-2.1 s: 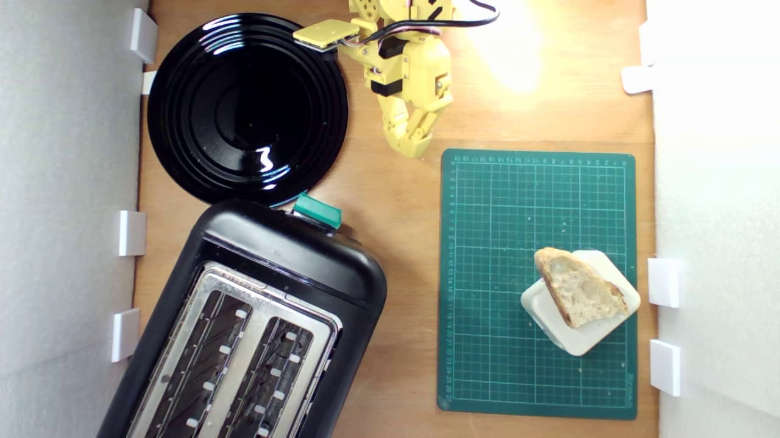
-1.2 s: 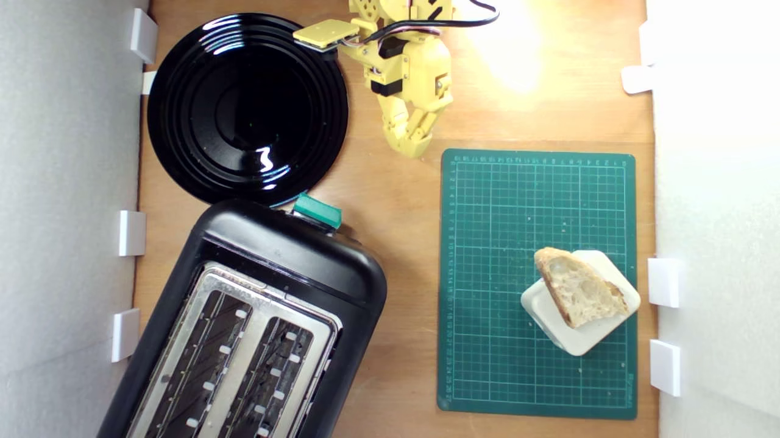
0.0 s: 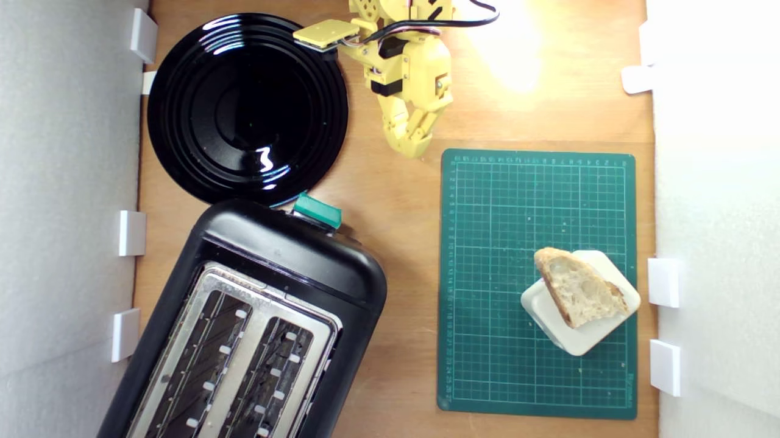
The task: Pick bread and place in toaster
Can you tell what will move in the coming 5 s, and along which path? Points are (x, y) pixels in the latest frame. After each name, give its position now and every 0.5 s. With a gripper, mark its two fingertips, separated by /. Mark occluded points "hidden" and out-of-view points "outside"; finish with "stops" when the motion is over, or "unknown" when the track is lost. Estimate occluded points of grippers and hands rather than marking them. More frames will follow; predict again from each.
robot's right gripper: (407, 153)/(406, 152) (407, 154)/(406, 153) (429, 199)/(428, 198) (469, 204)/(468, 203) (500, 185)/(495, 185) (514, 201)/(496, 201) (508, 203)/(494, 199) (514, 208)/(494, 202) (520, 221)/(500, 215) (532, 225)/(510, 221) (542, 236)/(519, 232)

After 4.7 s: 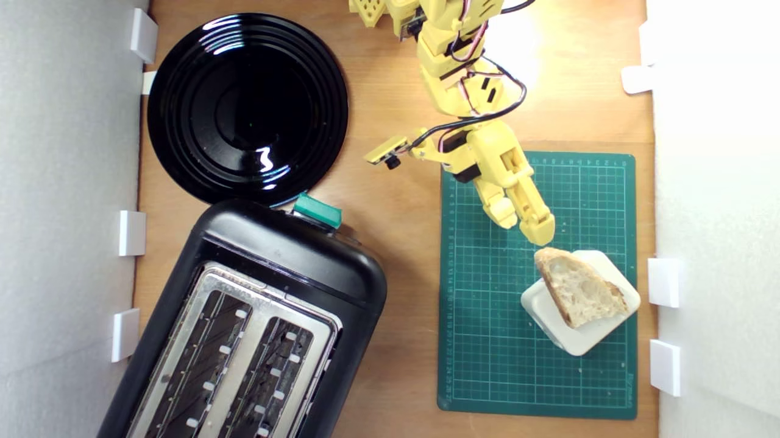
slice of bread: (579, 290) (579, 290) (579, 290) (579, 290) (579, 290) (579, 290) (579, 290) (582, 293) (590, 307) (589, 342) (551, 340)
robot's right gripper: (535, 228)/(512, 224) (547, 239)/(523, 236) (557, 247)/(531, 246) (560, 253)/(535, 252) (565, 260)/(540, 260) (570, 264)/(545, 265) (564, 258)/(547, 259) (559, 253)/(549, 255) (556, 260)/(547, 262) (566, 301)/(556, 309) (525, 320)/(506, 323)

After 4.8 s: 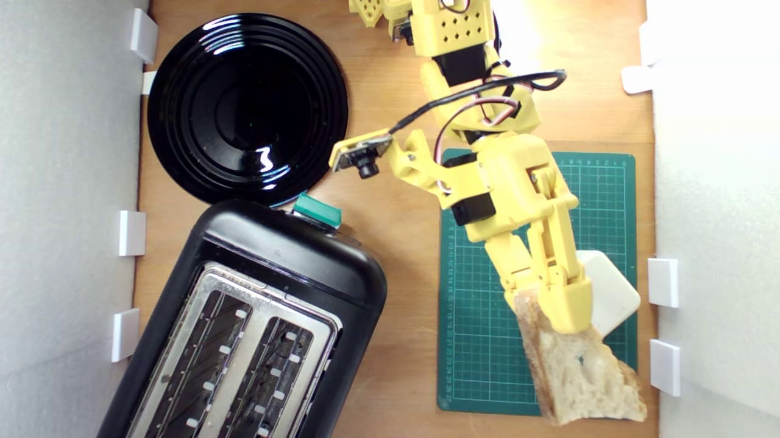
slice of bread: (574, 365) (516, 302) (427, 247) (353, 217) (300, 216) (255, 232) (223, 253) (215, 269) (205, 282) (204, 288) (200, 277)
robot's right gripper: (543, 327)/(528, 331) (503, 272)/(477, 279) (441, 231)/(408, 231) (369, 203)/(337, 192) (322, 202)/(292, 185) (280, 219)/(250, 198) (252, 242)/(224, 219) (245, 262)/(218, 240) (235, 263)/(206, 239) (240, 264)/(214, 240) (228, 264)/(204, 240)

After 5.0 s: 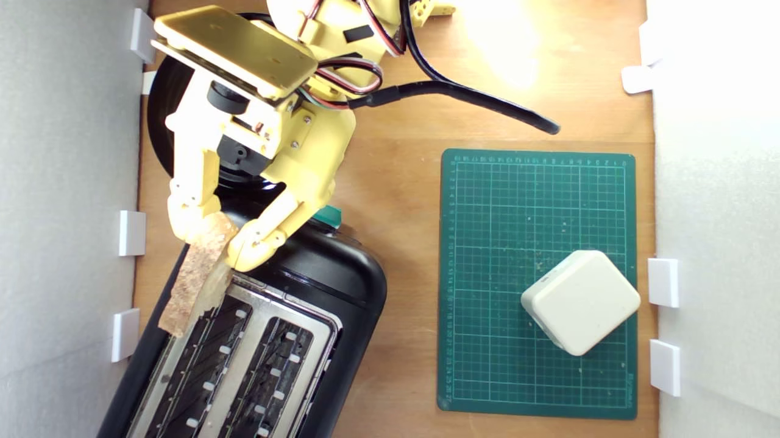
slice of bread: (200, 277) (213, 304) (207, 312) (205, 315) (212, 328) (215, 340) (223, 344) stops
robot's right gripper: (228, 264)/(204, 240) (245, 288)/(221, 266) (239, 295)/(216, 273) (238, 297)/(217, 275) (248, 321)/(228, 300) (250, 327)/(229, 305) (257, 342)/(214, 300) (254, 315)/(201, 264) (360, 252)/(325, 213) (419, 181)/(399, 164) (414, 134)/(409, 130)

